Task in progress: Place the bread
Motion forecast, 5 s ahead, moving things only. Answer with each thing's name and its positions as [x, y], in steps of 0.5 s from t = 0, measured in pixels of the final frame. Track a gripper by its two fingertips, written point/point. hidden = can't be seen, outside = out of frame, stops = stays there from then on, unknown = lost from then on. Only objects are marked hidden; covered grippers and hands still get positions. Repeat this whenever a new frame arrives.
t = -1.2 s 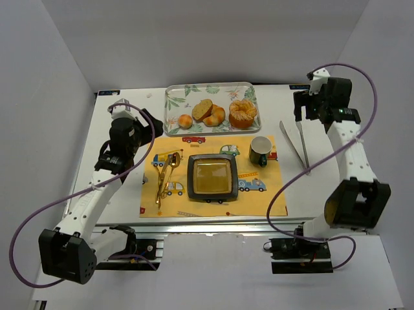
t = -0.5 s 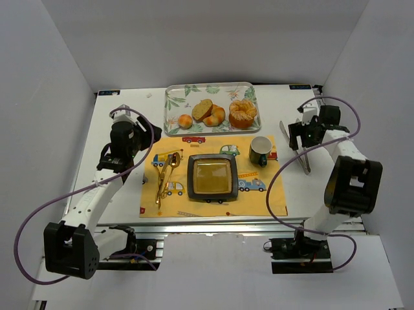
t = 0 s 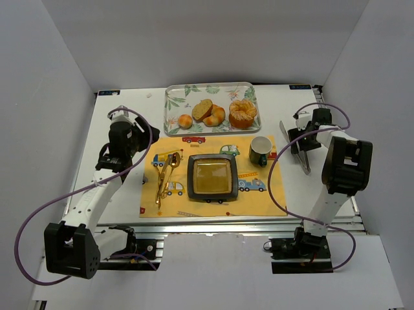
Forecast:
metal tongs: [297, 146] [297, 143] [260, 120] [224, 107] [221, 112] [218, 117] [216, 122] [212, 124] [209, 127] [217, 138] [233, 162]
small round bread roll: [185, 121] [185, 121] [185, 121] [185, 121] [185, 121] [185, 121] [185, 121] [185, 121] [183, 121] [187, 134] [202, 163]
robot's left gripper: [147, 136]/[158, 130] [144, 139]/[156, 132] [142, 135]/[154, 129] [136, 136]/[148, 129] [136, 140]/[148, 133] stops
robot's right gripper: [293, 152]/[307, 149] [295, 148]/[297, 147] [248, 94]/[253, 87] [224, 113]/[227, 105] [213, 130]/[215, 122] [212, 128]/[215, 119] [209, 127]/[214, 117] [209, 133]/[214, 123] [210, 130]/[212, 127] [219, 134]/[220, 130] [243, 179]/[243, 174]

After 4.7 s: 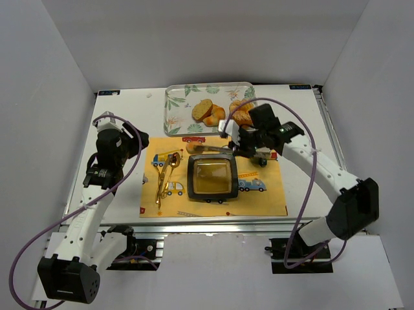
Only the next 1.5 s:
metal tongs: [226, 151] [238, 170] [247, 166] [281, 148]
small round bread roll: [194, 148] [207, 173] [210, 180] [210, 180]
robot's left gripper: [134, 141]/[146, 134] [135, 140]/[147, 133] [136, 140]/[148, 132] [158, 136]/[158, 136]
robot's right gripper: [233, 154]/[233, 150] [243, 182]/[244, 173] [242, 177]/[243, 172] [288, 128]/[289, 128]

